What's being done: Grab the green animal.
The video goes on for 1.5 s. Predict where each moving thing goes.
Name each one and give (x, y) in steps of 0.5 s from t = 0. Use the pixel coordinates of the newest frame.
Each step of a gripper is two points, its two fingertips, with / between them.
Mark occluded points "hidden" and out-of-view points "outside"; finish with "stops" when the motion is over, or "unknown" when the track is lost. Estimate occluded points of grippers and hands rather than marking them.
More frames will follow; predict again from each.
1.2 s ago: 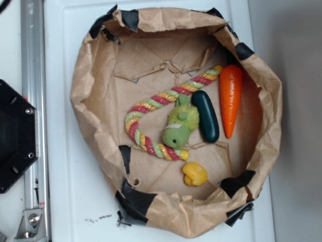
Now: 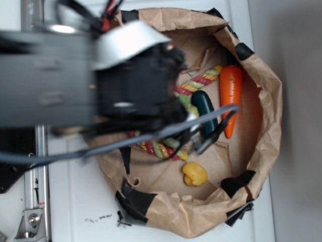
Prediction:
green plush animal: (181, 123) (191, 128) (199, 127) (210, 108)
dark green toy cucumber: (206, 116) hidden hidden (213, 115)
robot's right gripper: (133, 58)/(177, 96) (171, 104)/(210, 123) (187, 121)/(213, 140) (191, 76)/(205, 114)

